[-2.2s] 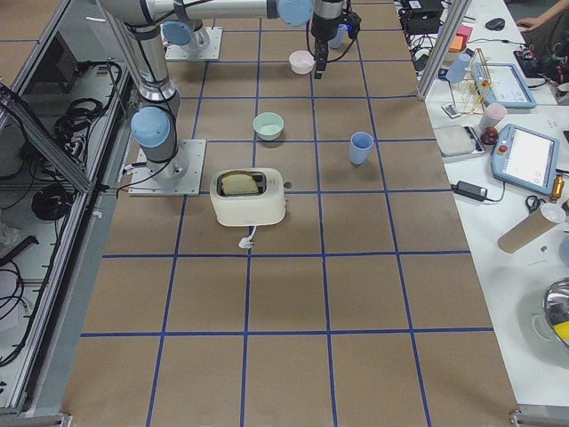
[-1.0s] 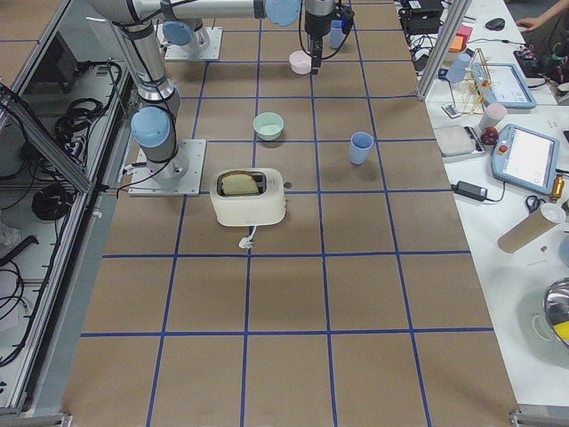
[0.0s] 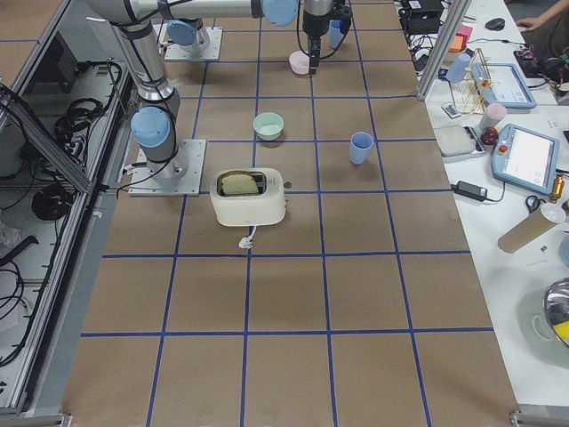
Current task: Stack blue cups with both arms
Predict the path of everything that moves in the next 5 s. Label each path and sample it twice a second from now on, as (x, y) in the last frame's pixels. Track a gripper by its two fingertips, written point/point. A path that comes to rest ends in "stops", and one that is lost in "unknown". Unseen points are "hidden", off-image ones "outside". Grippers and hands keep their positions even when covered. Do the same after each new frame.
blue cup: (360, 148) (360, 148) (360, 148) (360, 148) (360, 148) (360, 148) (360, 148) (360, 148) (357, 137) (351, 115) (345, 92)
blue cup: (336, 35) (337, 35) (338, 35) (339, 35) hidden hidden hidden hidden (327, 85) stops
robot's left gripper: (334, 7)/(338, 18) (338, 24)/(340, 34) (339, 33)/(340, 35) (345, 33)/(345, 33) (343, 62)/(343, 62) (331, 81)/(331, 82) (329, 78)/(331, 84) (333, 31)/(337, 43) outside/(312, 3) outside outside
robot's right gripper: (312, 55)/(312, 73) (312, 57)/(312, 75) (314, 59)/(313, 77) (326, 75)/(325, 94) (361, 98)/(361, 119) (369, 124)/(370, 145) (361, 136)/(363, 157) (360, 142)/(361, 162) (357, 151)/(357, 161) (357, 152)/(357, 153) (349, 106)/(349, 107)

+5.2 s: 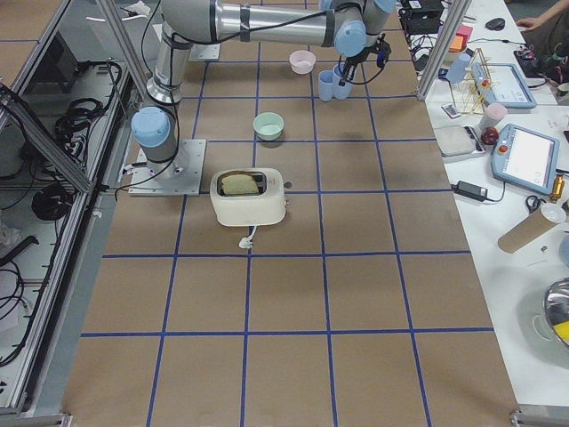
blue cup: (342, 83) (337, 76) (332, 69) (327, 63) (328, 68) (328, 73) stops
robot's right gripper: (341, 84)/(341, 85) (323, 58)/(323, 58) (322, 58)/(321, 59) (324, 62)/(324, 62) (324, 63)/(324, 64) (328, 59)/(325, 67) (345, 55)/(340, 70) (342, 61)/(338, 78) (327, 65)/(323, 82) stops

